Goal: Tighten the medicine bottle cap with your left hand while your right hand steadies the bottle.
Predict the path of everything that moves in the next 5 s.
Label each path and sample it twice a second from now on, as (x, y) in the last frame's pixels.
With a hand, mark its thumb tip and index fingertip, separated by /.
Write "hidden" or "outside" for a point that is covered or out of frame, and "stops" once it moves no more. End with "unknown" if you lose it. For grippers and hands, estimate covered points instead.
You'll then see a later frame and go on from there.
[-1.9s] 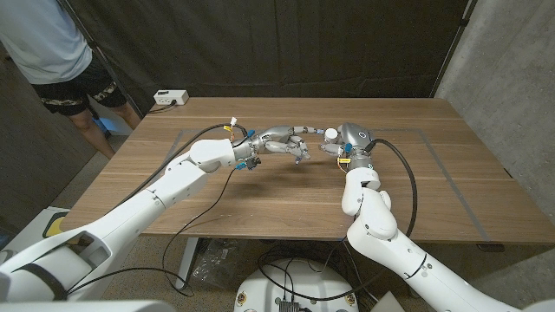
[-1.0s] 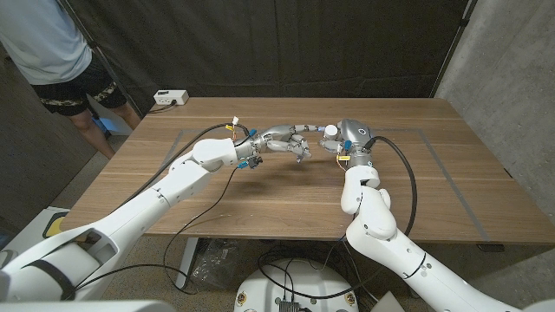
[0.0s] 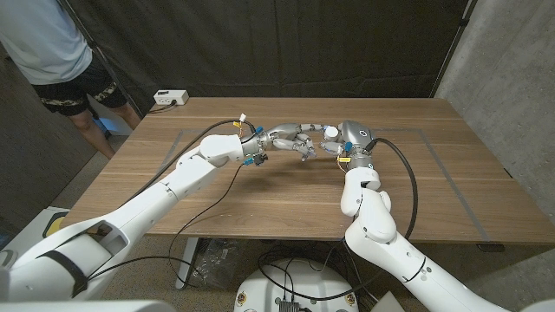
human hand on the left: outside outside outside outside outside outside outside (13, 100)/(11, 109) (23, 79)/(39, 88) (23, 39)/(36, 43) (10, 13)/(16, 9)

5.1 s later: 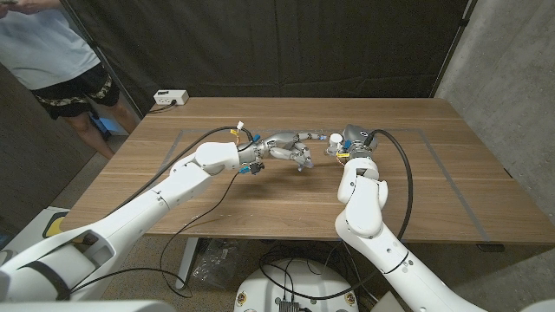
clear medicine bottle with white cap: (335, 146) (335, 147) (336, 147) (336, 147) (336, 150) (337, 149) (338, 148) (332, 153) (324, 160) (316, 167) (312, 172)
left robot hand: (311, 166)/(327, 138) (315, 166)/(330, 139) (317, 167)/(332, 138) (317, 169)/(333, 139) (317, 170)/(332, 140) (317, 168)/(332, 138) (317, 166)/(332, 136) (306, 154)/(319, 128) (292, 141)/(302, 120) (278, 127)/(285, 111) (276, 124)/(281, 109)
right robot hand: (326, 152)/(331, 145) (326, 153)/(331, 146) (327, 153)/(332, 146) (328, 153)/(333, 146) (326, 156)/(332, 149) (327, 155)/(333, 148) (329, 154)/(334, 147) (324, 158)/(328, 152) (317, 165)/(320, 158) (310, 171)/(313, 164) (308, 177)/(309, 169)
human hand on the left: (7, 8)/(12, 3) (15, 2)/(26, 1) (29, 1)/(41, 2) (32, 1)/(45, 3) (21, 2)/(34, 5) (17, 2)/(27, 7) (15, 2)/(23, 8) (15, 2)/(23, 9) (16, 2)/(24, 9) (16, 3)/(25, 9) (30, 2)/(40, 6)
human hand on the right: (18, 3)/(8, 8) (21, 3)/(13, 7) (36, 2)/(27, 6) (43, 3)/(31, 9) (31, 3)/(20, 9) outside outside outside outside outside outside

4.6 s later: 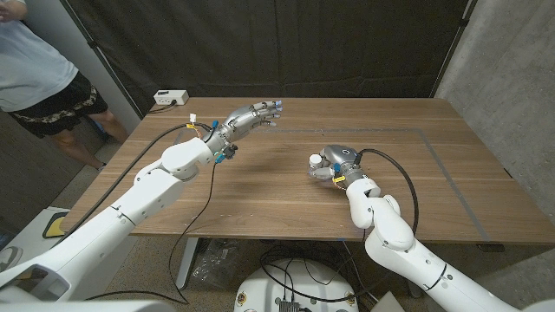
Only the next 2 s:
left robot hand: (276, 124)/(282, 109) (276, 123)/(281, 109) (275, 123)/(280, 108) (270, 123)/(275, 107) (265, 120)/(270, 106)
right robot hand: (309, 172)/(311, 166) (307, 178)/(309, 169) (305, 183)/(307, 171) (304, 180)/(308, 162) (309, 173)/(317, 148)
human hand on the left: (16, 3)/(25, 9) (33, 2)/(44, 5) (46, 1)/(59, 3) (46, 1)/(58, 4) (34, 1)/(46, 2)

